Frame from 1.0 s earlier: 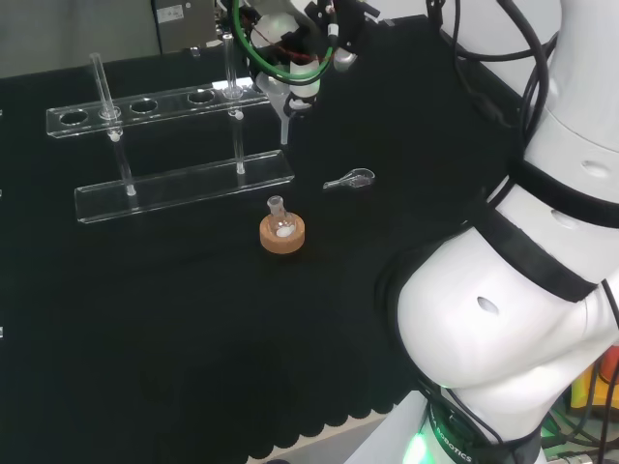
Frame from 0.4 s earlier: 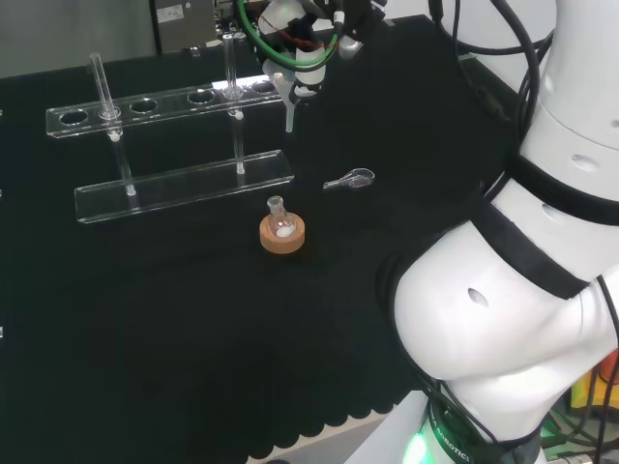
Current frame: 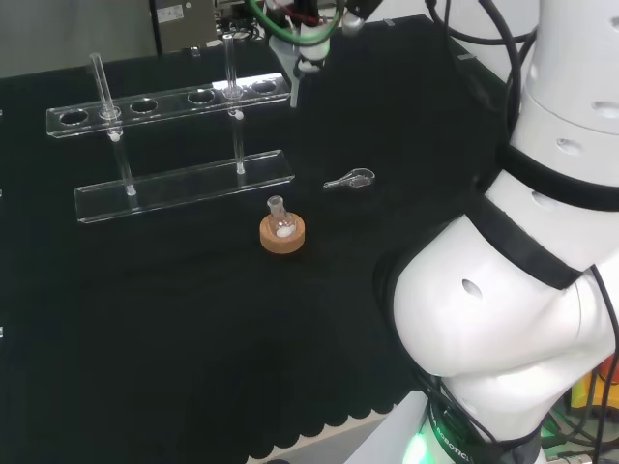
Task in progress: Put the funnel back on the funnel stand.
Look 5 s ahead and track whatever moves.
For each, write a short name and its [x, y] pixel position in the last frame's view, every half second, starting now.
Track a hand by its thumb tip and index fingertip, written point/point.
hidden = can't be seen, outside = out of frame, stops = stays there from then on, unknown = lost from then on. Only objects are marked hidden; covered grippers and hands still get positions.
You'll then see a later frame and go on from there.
translucent plastic funnel: [293, 63] [291, 30] [288, 29] [281, 33] [275, 38] [271, 43] [269, 47] [268, 53] [266, 61] [263, 71] [260, 83]
five-fingered robot hand: [301, 74]/[280, 42] [297, 41]/[280, 10] [294, 39]/[277, 9] [287, 44]/[270, 14] [280, 49]/[264, 19] [277, 54]/[260, 24] [275, 59]/[258, 28] [273, 65]/[256, 34] [271, 73]/[254, 42] [269, 80]/[250, 46] [266, 81]/[243, 37]

